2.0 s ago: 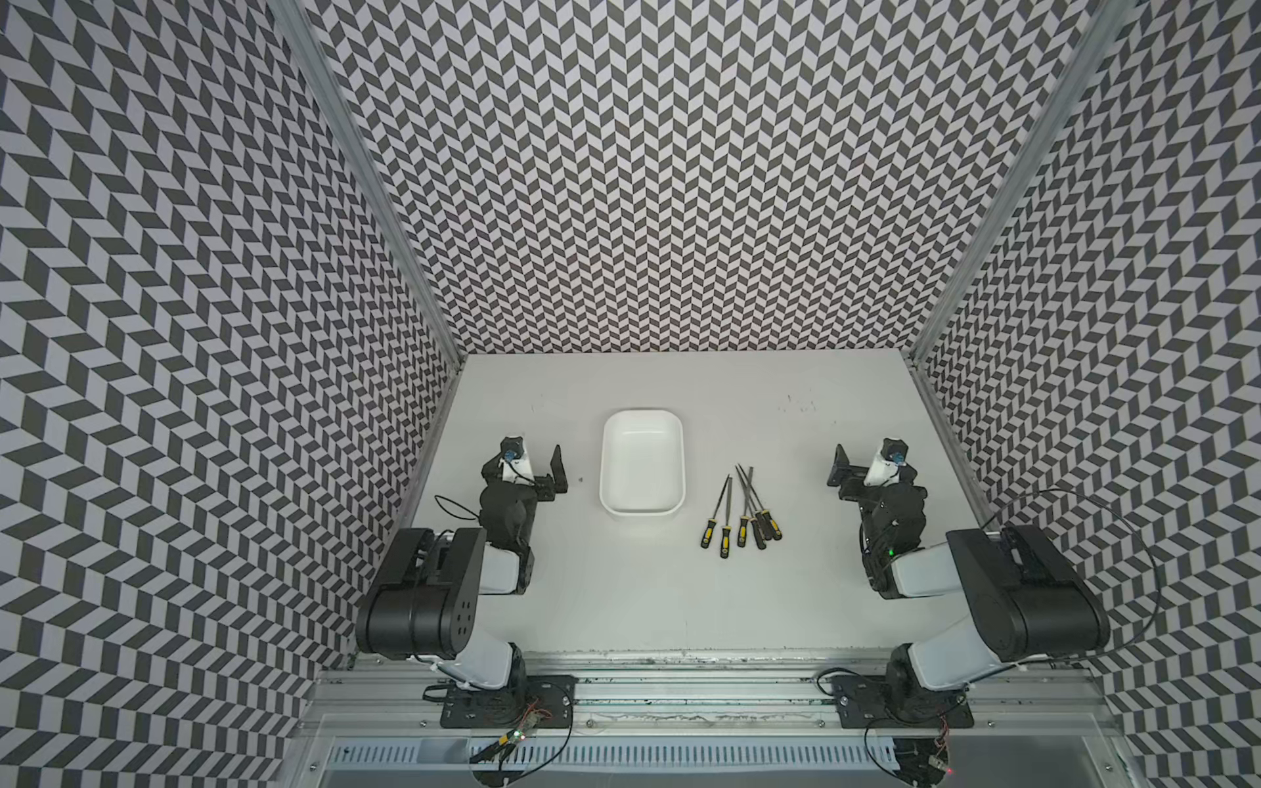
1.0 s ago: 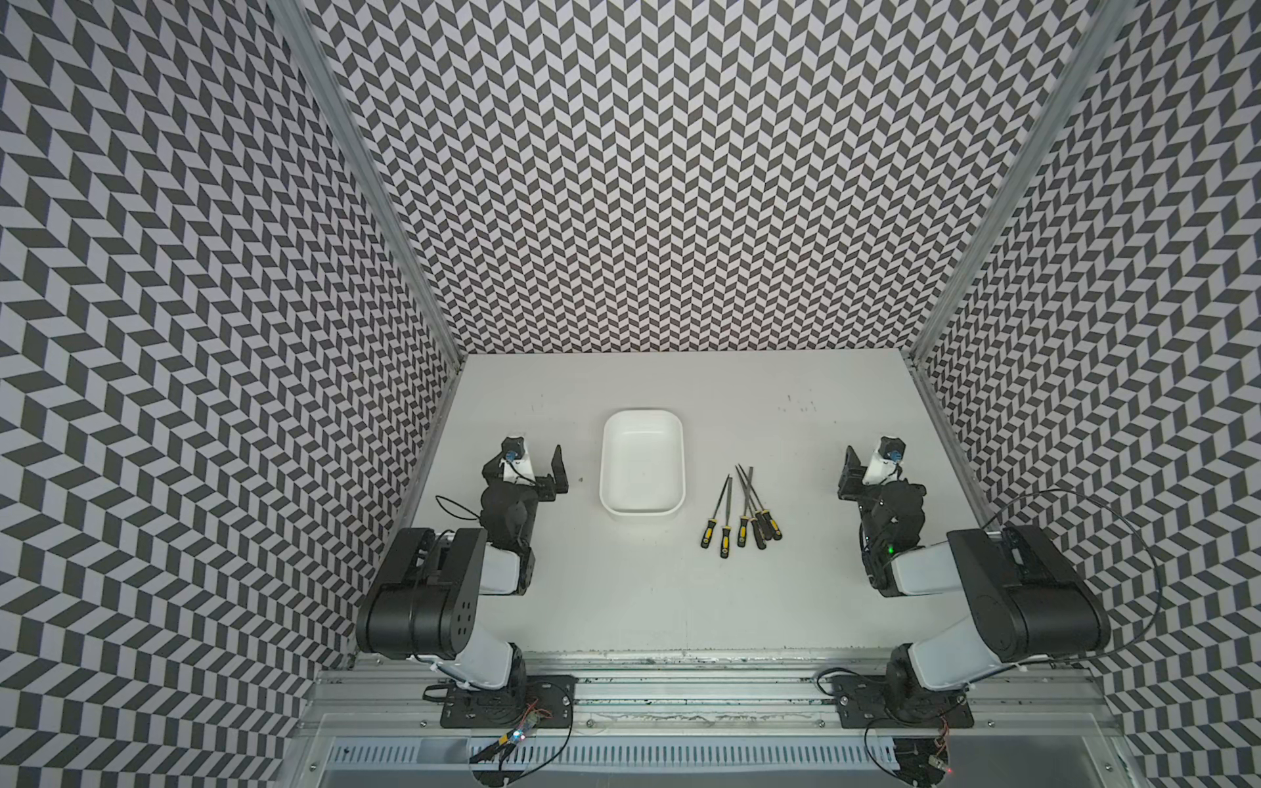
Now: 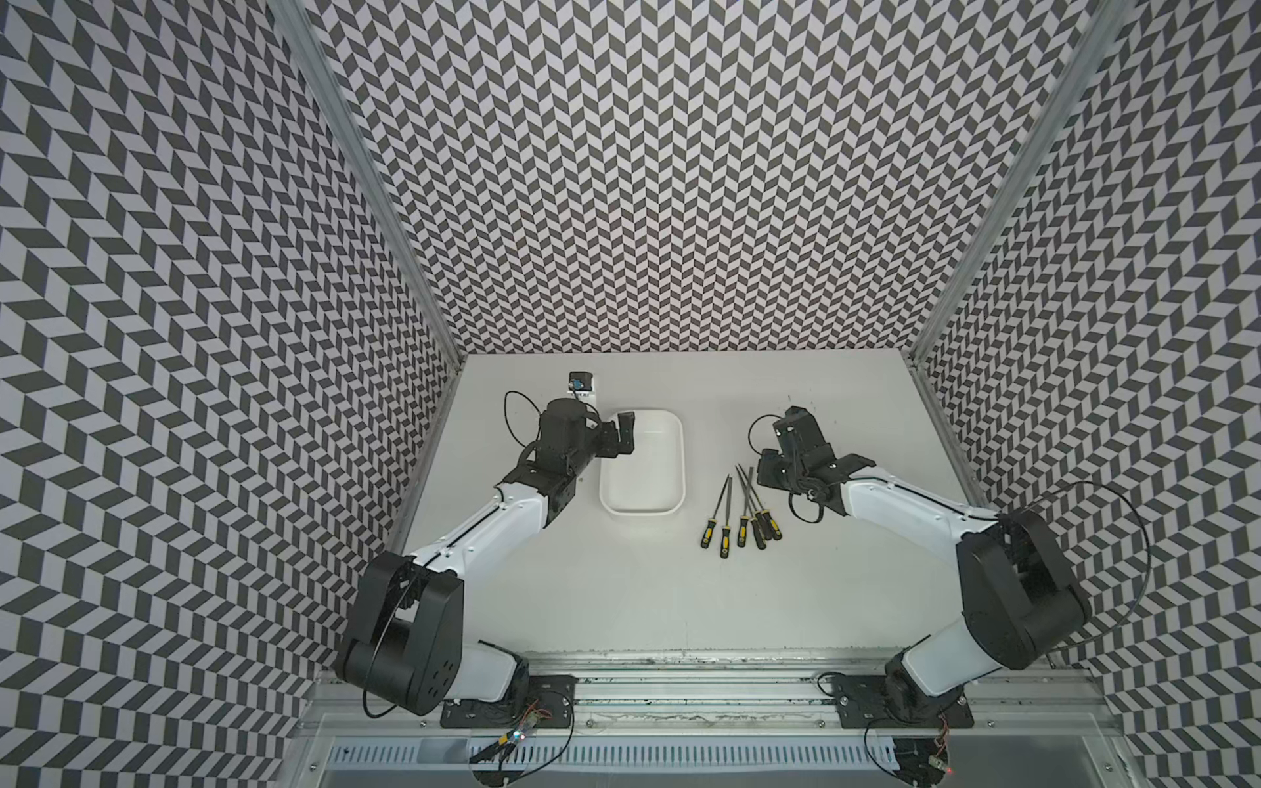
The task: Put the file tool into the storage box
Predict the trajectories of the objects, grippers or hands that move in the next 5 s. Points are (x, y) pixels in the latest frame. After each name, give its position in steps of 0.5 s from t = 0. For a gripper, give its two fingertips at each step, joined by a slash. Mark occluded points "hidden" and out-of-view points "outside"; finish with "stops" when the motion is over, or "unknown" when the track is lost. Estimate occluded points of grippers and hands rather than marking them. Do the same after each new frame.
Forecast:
yellow and black handled file: (761, 504) (761, 504) (761, 504) (758, 492) (751, 461) (715, 443) (709, 447) (705, 443) (705, 406) (697, 402) (694, 404)
robot's left gripper: (582, 414)/(629, 415) (572, 413)/(620, 413) (570, 414)/(618, 413) (568, 412)/(617, 411) (585, 408)/(631, 406) (654, 425)/(696, 431) (661, 430)/(703, 436) (634, 407)/(676, 409) (658, 422)/(697, 427) (679, 434)/(716, 442) (692, 424)/(713, 429)
robot's right gripper: (760, 464)/(775, 468) (757, 493)/(772, 497) (755, 495)/(767, 497) (757, 488)/(758, 488) (748, 443)/(749, 443) (708, 423)/(709, 423) (700, 428)/(701, 429) (699, 422)/(700, 422) (700, 386)/(701, 386) (693, 385)/(694, 386) (688, 392)/(689, 393)

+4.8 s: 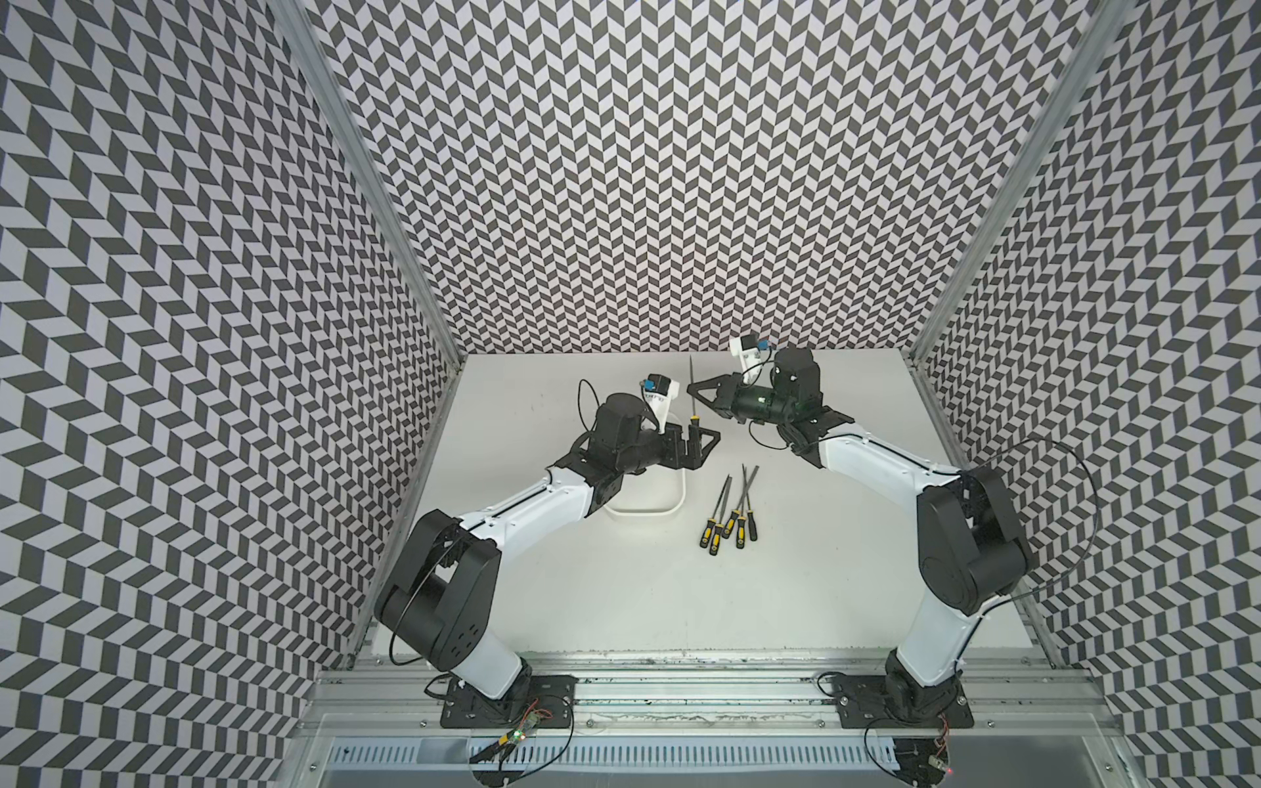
yellow and black handled file: (694, 404) (695, 405) (681, 426) (662, 444) (661, 463) (665, 476) stops
robot's left gripper: (682, 429)/(719, 437) (697, 426)/(706, 428) (695, 437)/(702, 438) (654, 453)/(659, 453) (664, 482)/(669, 482) (673, 474)/(683, 474) (672, 458)/(688, 457) (658, 440)/(673, 439) stops
robot's right gripper: (688, 388)/(689, 389) (690, 393)/(690, 394) (692, 389)/(698, 393) (724, 371)/(732, 375) (732, 372)/(742, 377) (734, 397)/(744, 402) (738, 480)/(758, 487) (739, 514)/(759, 515) (752, 518)/(770, 517) (749, 513)/(765, 513) (750, 548)/(766, 547)

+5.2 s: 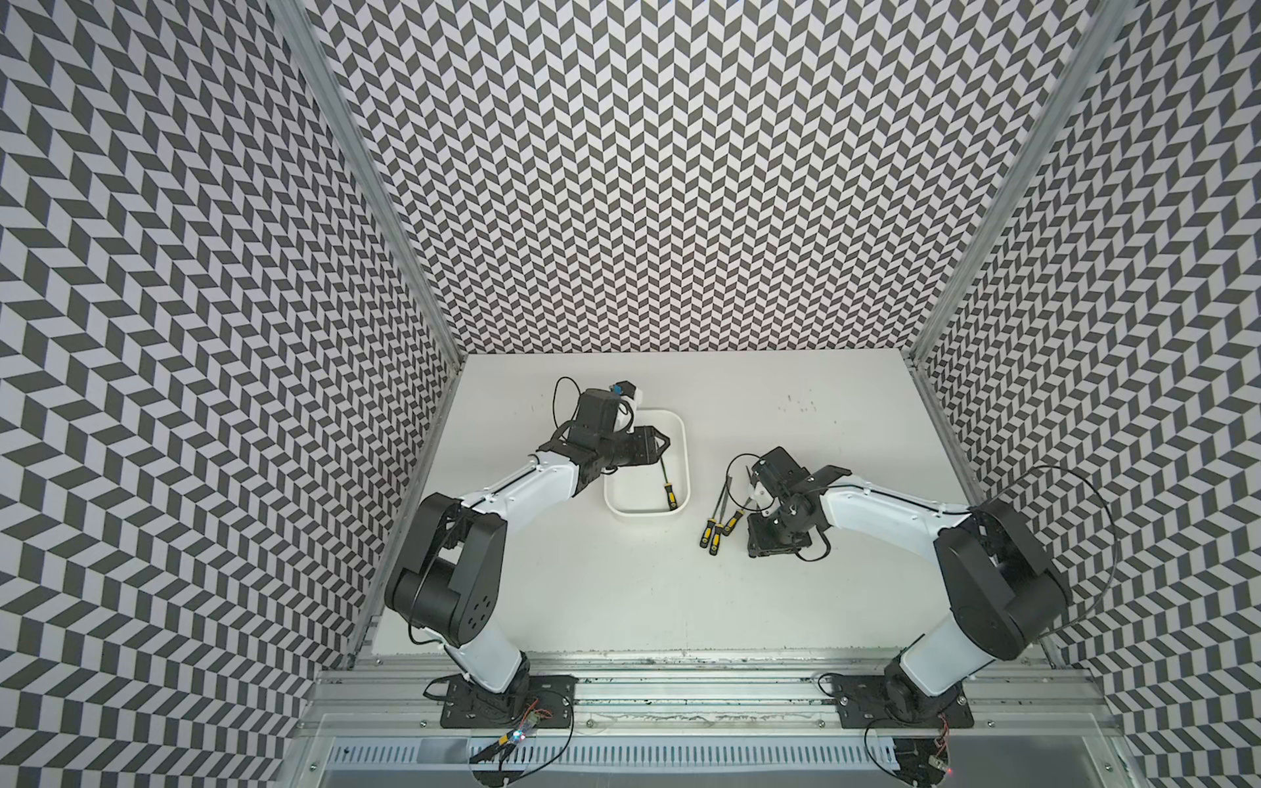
yellow and black handled file: (753, 518) (753, 514) (739, 466) (714, 447) (697, 441) (684, 443) (660, 459) (654, 477) stops
robot's left gripper: (653, 444)/(670, 442) (651, 445)/(667, 443) (652, 443)/(670, 440) (686, 437)/(704, 436) (695, 439)/(708, 439) (707, 439)/(709, 439) (663, 457)/(664, 457) (655, 477)/(663, 476) (658, 469)/(668, 467) (656, 453)/(667, 451) (652, 451)/(664, 449)
robot's right gripper: (749, 551)/(764, 550) (751, 538)/(759, 537) (747, 494)/(752, 494) (714, 475)/(719, 474) (698, 467)/(703, 466) (700, 467)/(707, 465) (701, 464)/(712, 461) (709, 458)/(721, 456) (726, 487)/(748, 486) (757, 525)/(779, 523) (776, 513)/(783, 513)

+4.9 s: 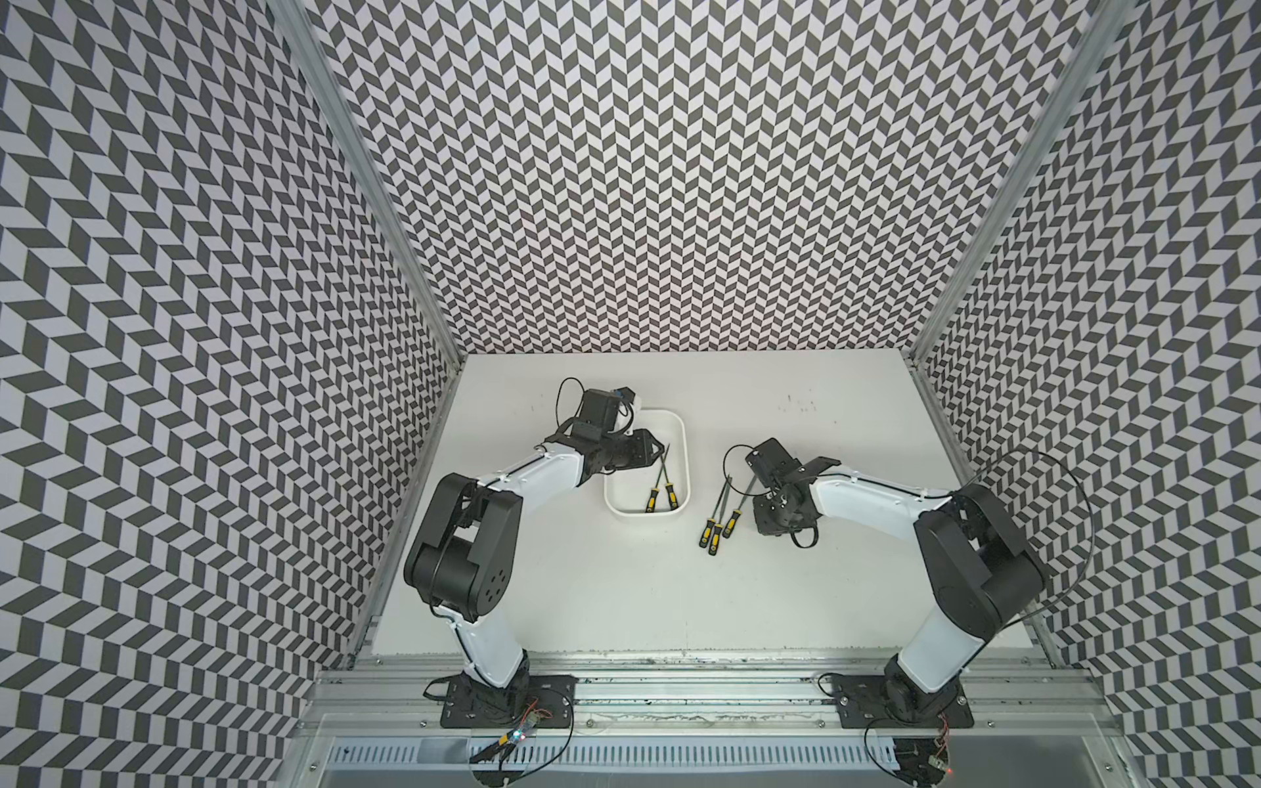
yellow and black handled file: (763, 504) (753, 451) (701, 439) (697, 438) (696, 437) (693, 437) (696, 436) (668, 434) (649, 462) stops
robot's left gripper: (653, 451)/(664, 449) (657, 444)/(669, 442) (677, 438)/(691, 437) (685, 438)/(699, 436) (673, 427)/(689, 426) (679, 427)/(695, 426) (708, 438)/(709, 438) (681, 434)/(682, 434) (654, 468)/(655, 468) (651, 476)/(652, 476) (657, 467)/(658, 467)
robot's right gripper: (772, 523)/(779, 522) (752, 476)/(759, 476) (706, 467)/(711, 467) (698, 467)/(704, 466) (698, 467)/(703, 466) (696, 471)/(701, 470) (695, 470)/(700, 469) (691, 466)/(706, 464) stops

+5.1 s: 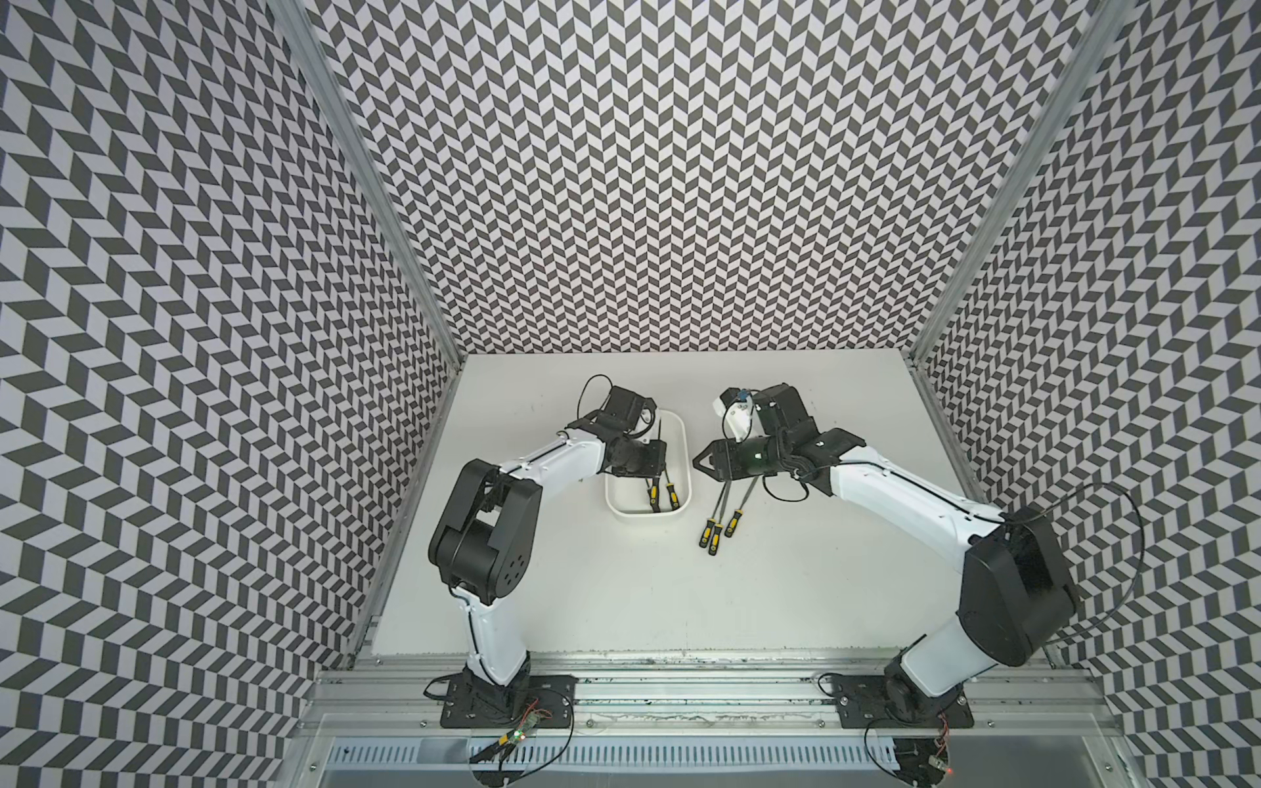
yellow and black handled file: (743, 504) (743, 504) (743, 504) (742, 504) (740, 504) (739, 504) (741, 504) (742, 504) (742, 493) (720, 458) (703, 450)
robot's left gripper: (663, 467)/(664, 467) (668, 485)/(669, 485) (659, 475)/(671, 472) (660, 447)/(673, 445) (652, 451)/(665, 449) (649, 447)/(662, 445) (649, 447)/(662, 445) (649, 447)/(662, 445) (649, 447)/(662, 445) (667, 442)/(679, 440) (688, 441)/(701, 441)
robot's right gripper: (694, 463)/(710, 461) (696, 464)/(712, 462) (699, 464)/(717, 462) (731, 508)/(751, 509) (719, 512)/(739, 510) (731, 512)/(750, 508) (729, 503)/(748, 500) (737, 521)/(756, 519) (748, 516)/(754, 515) (728, 473)/(734, 472) (702, 475)/(707, 475)

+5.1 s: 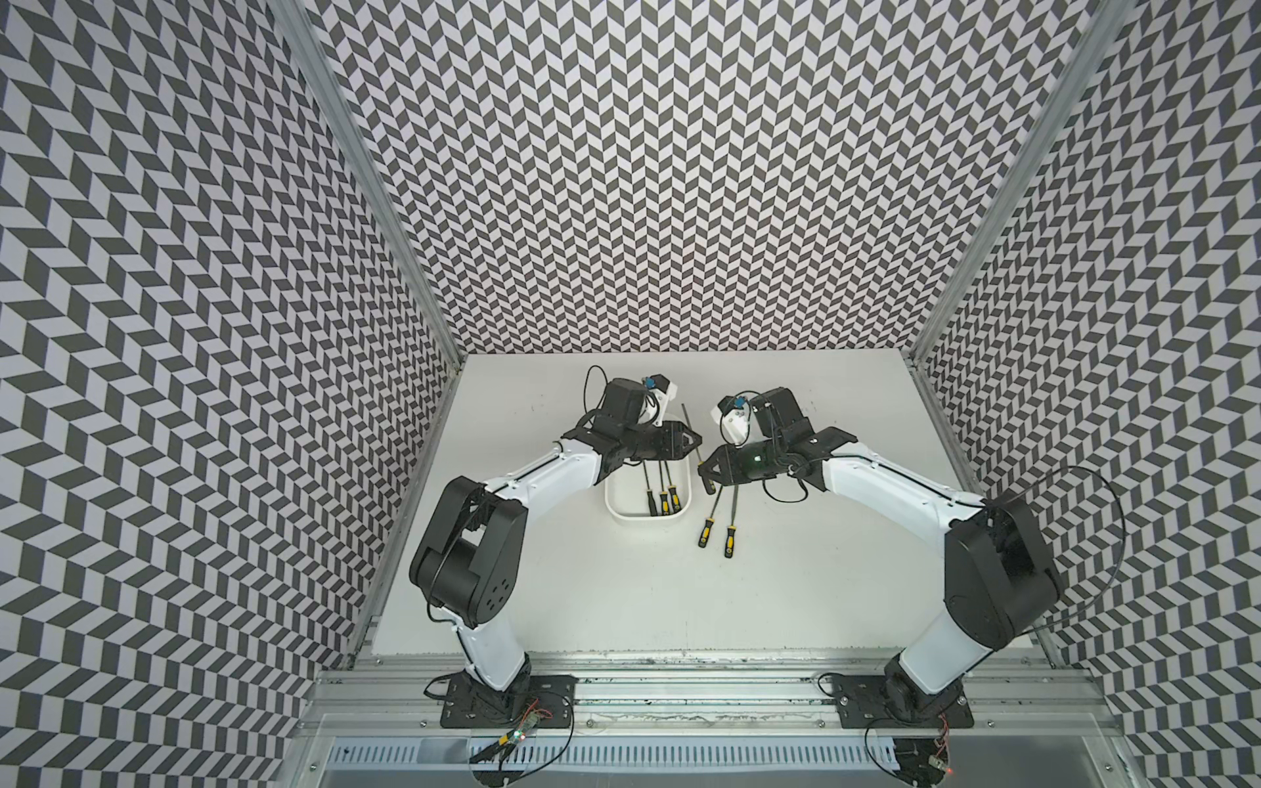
yellow and black handled file: (699, 449) (675, 449) (651, 449) (643, 462) (641, 479) stops
yellow and black handled file: (733, 518) (733, 518) (733, 518) (733, 518) (733, 518) (733, 518) (731, 517) (724, 502) (715, 468) (698, 460) (690, 451)
yellow and black handled file: (713, 514) (713, 514) (713, 514) (713, 514) (713, 514) (713, 514) (711, 513) (704, 506) (697, 496) stops
robot's left gripper: (688, 441)/(701, 440) (705, 439)/(707, 439) (661, 441)/(662, 441) (639, 459)/(641, 459) (632, 469)/(644, 469) (637, 454)/(650, 454) (638, 452)/(650, 452) (644, 447)/(655, 446) (655, 447)/(666, 446) (677, 440)/(689, 440) (700, 441)/(701, 441)
robot's right gripper: (700, 471)/(704, 471) (701, 471)/(705, 471) (697, 465)/(717, 463) (699, 464)/(718, 462) (705, 480)/(729, 479) (715, 524)/(742, 519) (723, 541)/(744, 535) (734, 527)/(738, 526) (721, 477)/(726, 477) (703, 480)/(707, 479) (693, 470)/(697, 468)

